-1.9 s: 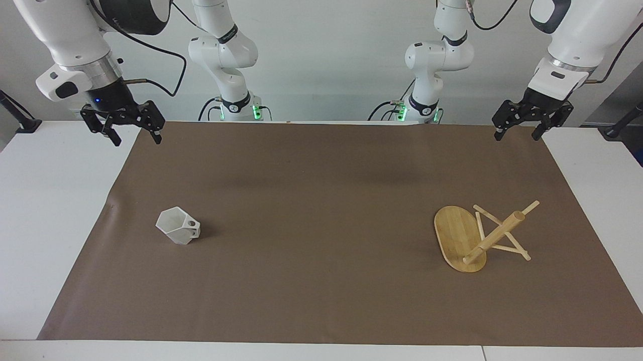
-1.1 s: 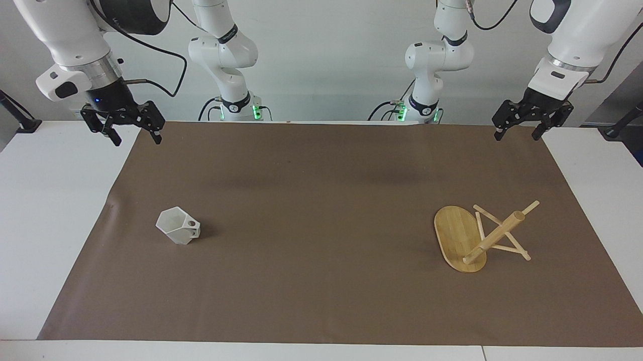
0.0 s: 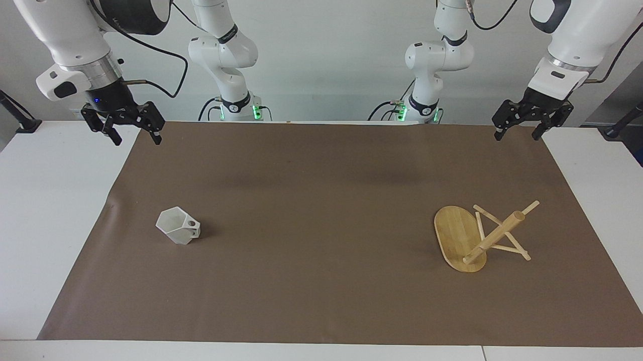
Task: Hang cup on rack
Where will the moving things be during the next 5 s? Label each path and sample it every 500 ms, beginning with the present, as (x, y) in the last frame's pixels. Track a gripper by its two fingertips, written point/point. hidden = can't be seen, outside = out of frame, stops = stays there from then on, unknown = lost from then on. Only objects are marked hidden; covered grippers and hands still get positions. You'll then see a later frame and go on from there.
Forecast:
robot's right gripper: (120, 143)/(157, 142) (120, 143)/(157, 142) (120, 143)/(158, 142) (119, 150)/(157, 148) (123, 164)/(159, 163) (122, 181)/(157, 180) (118, 205)/(152, 204) (120, 218)/(153, 219) (131, 224)/(162, 225) (140, 224)/(171, 225) (142, 223)/(172, 225)

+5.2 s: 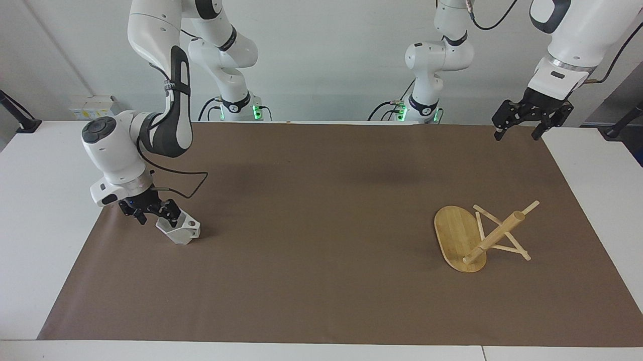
white faceted cup: (178, 226) (178, 226) (178, 226) (178, 226) (177, 226) (178, 225) (183, 215) (200, 197) (225, 173) (263, 149) (307, 132)
robot's left gripper: (499, 137)/(535, 136) (499, 137)/(535, 136) (499, 137)/(535, 136) (499, 137)/(535, 136) (499, 137)/(535, 136) (499, 137)/(535, 136) (496, 135)/(531, 134) (484, 116)/(517, 114) (452, 119)/(473, 106) (426, 126)/(429, 106) (418, 132)/(409, 109)
robot's right gripper: (145, 223)/(174, 225) (145, 223)/(174, 225) (151, 225)/(171, 227) (158, 227)/(166, 227) (161, 227)/(163, 227) (162, 226)/(163, 226) (165, 217)/(167, 217) (185, 200)/(186, 200) (210, 174)/(212, 174) (244, 154)/(246, 154) (290, 137)/(292, 136)

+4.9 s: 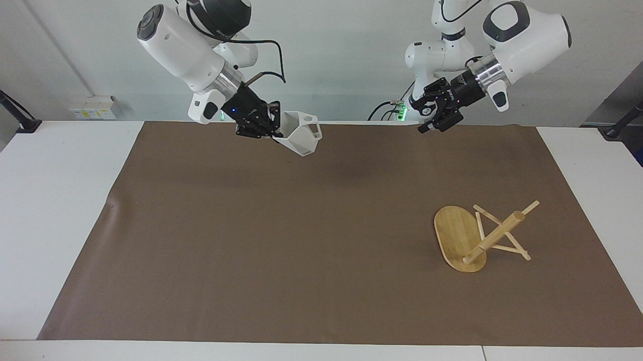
white faceted cup: (298, 133) (331, 128) (349, 124) (360, 124) (361, 125) (362, 125) (362, 125) (361, 125) (361, 125) (363, 127) (366, 130)
robot's left gripper: (420, 130)/(413, 108) (405, 137)/(394, 112) (379, 142)/(369, 117) (380, 148)/(368, 122) (379, 152)/(367, 126) (375, 150)/(364, 125) (368, 148)/(360, 126) (366, 147)/(360, 128) (366, 146)/(359, 127) (367, 148)/(361, 129) (372, 151)/(366, 132)
robot's right gripper: (281, 140)/(282, 139) (313, 134)/(315, 133) (329, 130)/(331, 129) (343, 132)/(344, 131) (343, 132)/(344, 132) (343, 132)/(344, 132) (343, 132)/(344, 132) (343, 133)/(345, 131) (337, 135)/(350, 129) (327, 136)/(355, 122) (323, 140)/(350, 126)

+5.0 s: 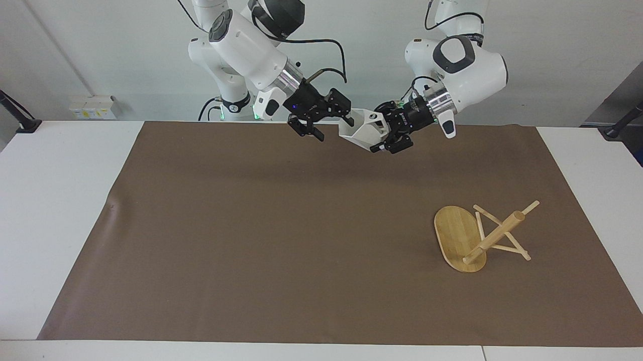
white faceted cup: (365, 129) (387, 144) (412, 169) (429, 191) (440, 198) (445, 204) (449, 209) (454, 212) (458, 215) (467, 218) (472, 220)
robot's left gripper: (371, 150)/(364, 132) (395, 161)/(386, 141) (427, 182)/(409, 164) (440, 198)/(420, 183) (452, 204)/(431, 190) (457, 210)/(434, 196) (458, 214)/(435, 201) (465, 216)/(442, 203) (468, 218)/(445, 206) (476, 221)/(452, 209) (478, 222)/(454, 210)
robot's right gripper: (324, 139)/(352, 125) (294, 153)/(323, 142) (232, 171)/(263, 164) (179, 178)/(213, 174) (135, 172)/(171, 174) (132, 160)/(168, 162) (129, 147)/(166, 149) (121, 144)/(157, 147) stops

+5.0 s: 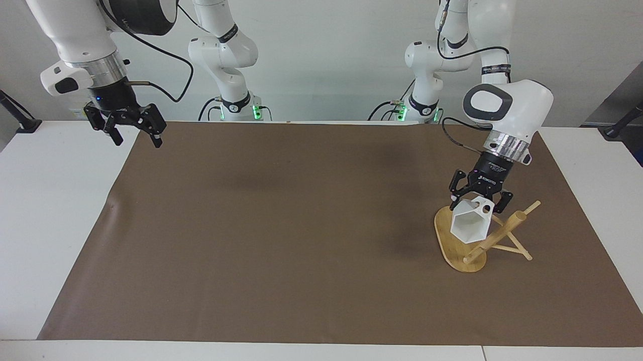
white faceted cup: (472, 220) (479, 223) (482, 225) (480, 231) stops
robot's left gripper: (478, 222)/(454, 211) (482, 223)/(458, 214) (484, 225)/(460, 216) (490, 223)/(458, 213) (491, 217)/(458, 204) (498, 197)/(465, 181) (511, 179)/(482, 159) (514, 175)/(507, 157) (504, 160)/(526, 150) (506, 139)/(541, 135) (502, 135)/(539, 134)

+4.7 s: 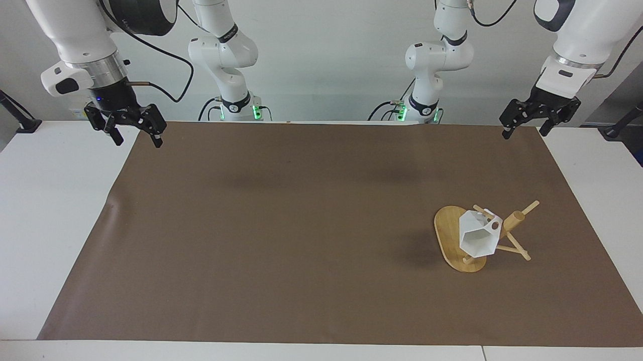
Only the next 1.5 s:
robot's left gripper: (507, 136)/(543, 133) (495, 135)/(532, 134) (492, 133)/(527, 133) (480, 131)/(516, 131)

